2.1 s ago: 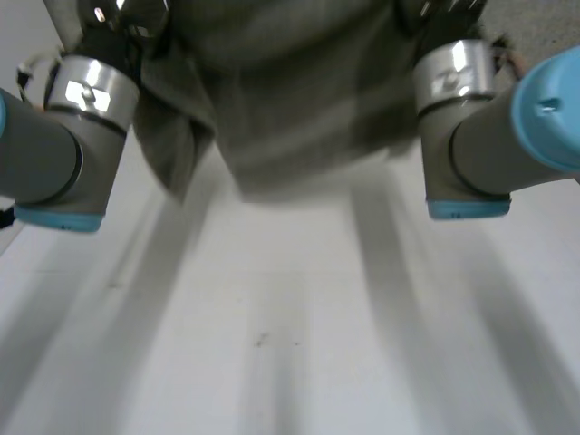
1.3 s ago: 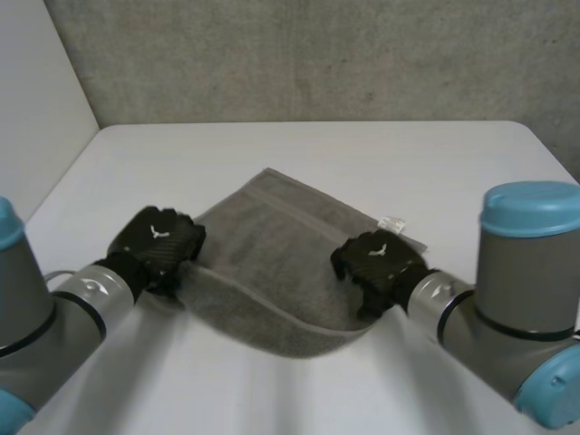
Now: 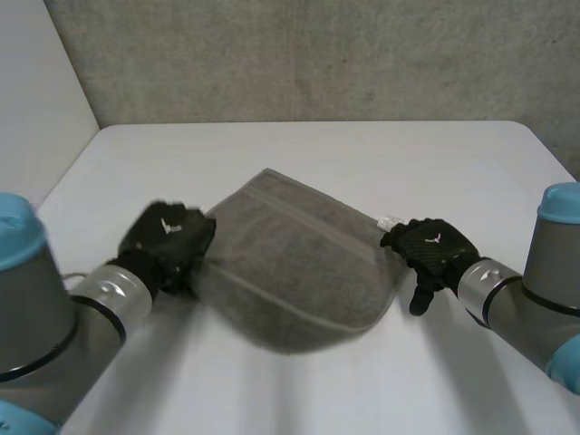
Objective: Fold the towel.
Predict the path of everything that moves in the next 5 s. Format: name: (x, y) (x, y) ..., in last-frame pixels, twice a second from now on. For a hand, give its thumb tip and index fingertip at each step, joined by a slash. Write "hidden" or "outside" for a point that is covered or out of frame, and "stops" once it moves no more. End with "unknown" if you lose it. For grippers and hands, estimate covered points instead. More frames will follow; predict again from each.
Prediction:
gray towel: (286, 261) (204, 232) (234, 190) (298, 257) (300, 156) (291, 97) (294, 174) (295, 219) (299, 227) (304, 230) (304, 198)
left robot hand: (192, 279)/(207, 248) (138, 154)/(156, 129) (100, 113)/(116, 94) (150, 197)/(163, 184) (139, 129)/(151, 108) (125, 99)/(137, 73) (138, 196)/(150, 175) (141, 253)/(154, 232) (121, 254)/(133, 236) (100, 245)/(111, 235) (105, 210)/(116, 196)
right robot hand: (416, 311)/(383, 244) (357, 304)/(328, 232) (449, 155)/(430, 123) (468, 229)/(437, 206) (468, 157)/(443, 129) (461, 124)/(443, 94) (445, 224)/(424, 198) (442, 281)/(426, 256) (465, 286)/(451, 262) (482, 287)/(457, 265) (473, 245)/(451, 221)

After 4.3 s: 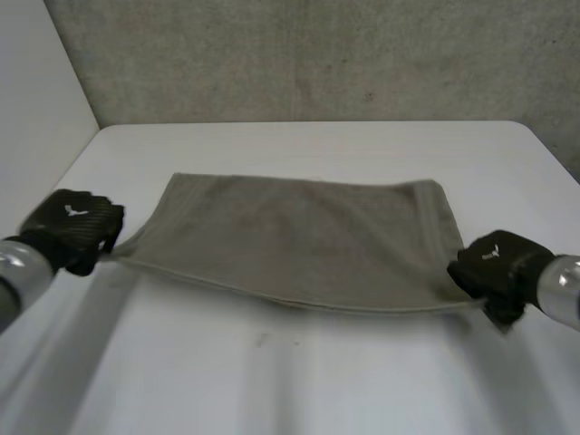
gray towel: (304, 243) (304, 211) (304, 178) (304, 146) (301, 188) (299, 229) (299, 229) (299, 229) (295, 245) (299, 257) (311, 261)
left robot hand: (98, 259)/(109, 250) (103, 224)/(114, 211) (108, 189)/(118, 173) (112, 154)/(123, 134) (126, 218)/(138, 197) (140, 283)/(152, 260) (129, 300)/(152, 271) (136, 281)/(150, 264) (88, 283)/(103, 270) (82, 265)/(96, 255) (131, 220)/(145, 207)
right robot hand: (485, 304)/(459, 283) (477, 262)/(453, 239) (469, 220)/(447, 195) (460, 178)/(441, 150) (458, 231)/(435, 204) (455, 285)/(430, 257) (454, 288)/(427, 261) (454, 290)/(427, 263) (477, 311)/(449, 287) (487, 299)/(459, 276) (474, 244)/(448, 221)

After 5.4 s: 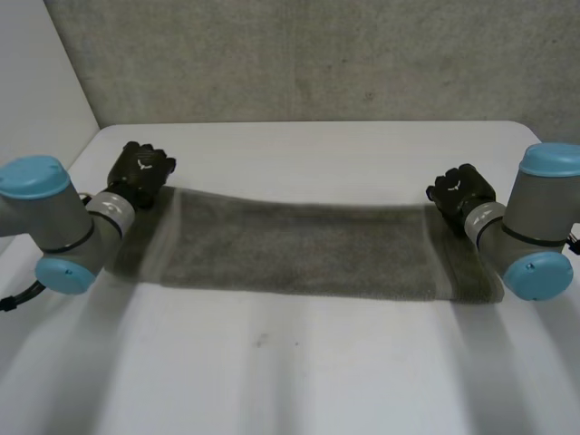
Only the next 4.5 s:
gray towel: (306, 248) (306, 250) (306, 252) (311, 252) (331, 255) (334, 262) (336, 269) (332, 273) (319, 272) (305, 271)
left robot hand: (152, 194)/(167, 178) (144, 219)/(161, 163) (140, 244)/(160, 157) (150, 267)/(172, 182) (153, 268)/(176, 182) (169, 261)/(196, 174) (186, 254)/(216, 165) (195, 249)/(224, 159) (192, 247)/(217, 154) (188, 245)/(209, 150)
right robot hand: (450, 217)/(432, 198) (471, 254)/(448, 206) (486, 289)/(461, 222) (490, 301)/(471, 257) (519, 273)/(504, 245) (461, 269)/(440, 222) (403, 265)/(376, 199) (352, 271)/(322, 200) (312, 293)/(283, 235) (272, 314)/(243, 270)

